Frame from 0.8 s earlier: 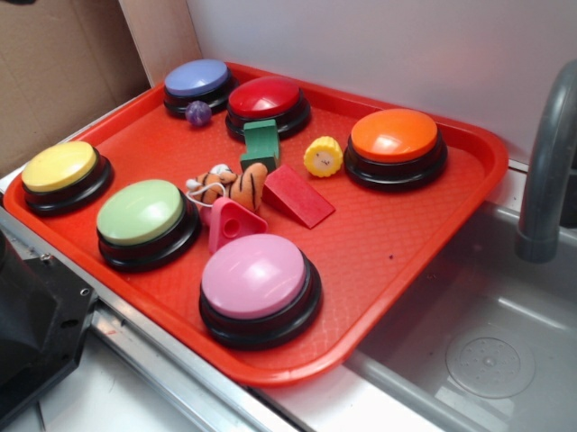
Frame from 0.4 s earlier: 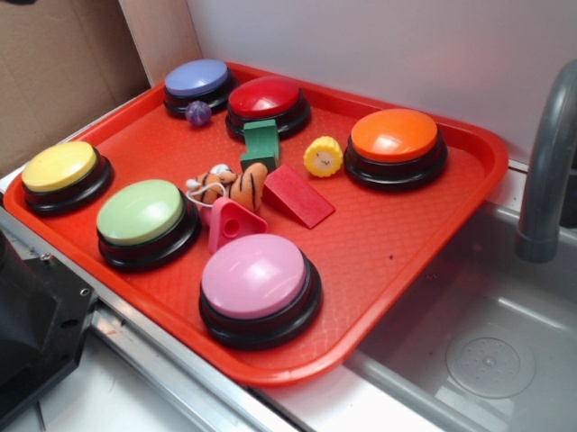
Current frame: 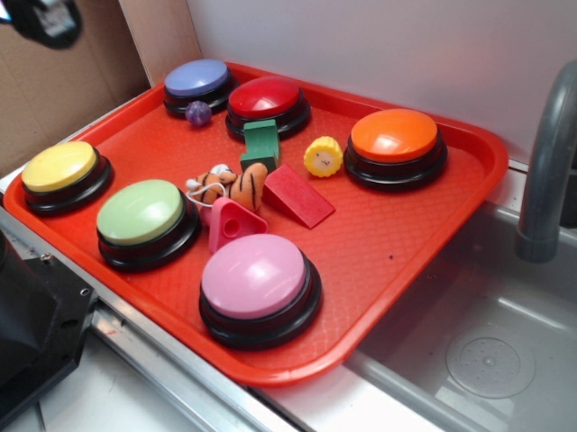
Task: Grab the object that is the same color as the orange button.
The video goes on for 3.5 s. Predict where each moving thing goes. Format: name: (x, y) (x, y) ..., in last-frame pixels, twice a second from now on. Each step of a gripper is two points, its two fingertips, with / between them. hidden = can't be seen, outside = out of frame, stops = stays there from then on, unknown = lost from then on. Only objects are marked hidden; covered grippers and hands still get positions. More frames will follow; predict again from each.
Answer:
orange plush tiger: (231, 187) (231, 187) (231, 187) (231, 187) (233, 189) (238, 189) (235, 176) (214, 107)
pink triangular block: (234, 225) (234, 225) (234, 225) (233, 226) (227, 234) (222, 238) stops
robot's right gripper: (33, 25)/(77, 43) (119, 86)/(174, 108) (176, 135)/(229, 159) (206, 167)/(256, 191) (217, 191)/(263, 217) (224, 201)/(260, 222) (220, 190)/(249, 206) (185, 105)/(215, 119)

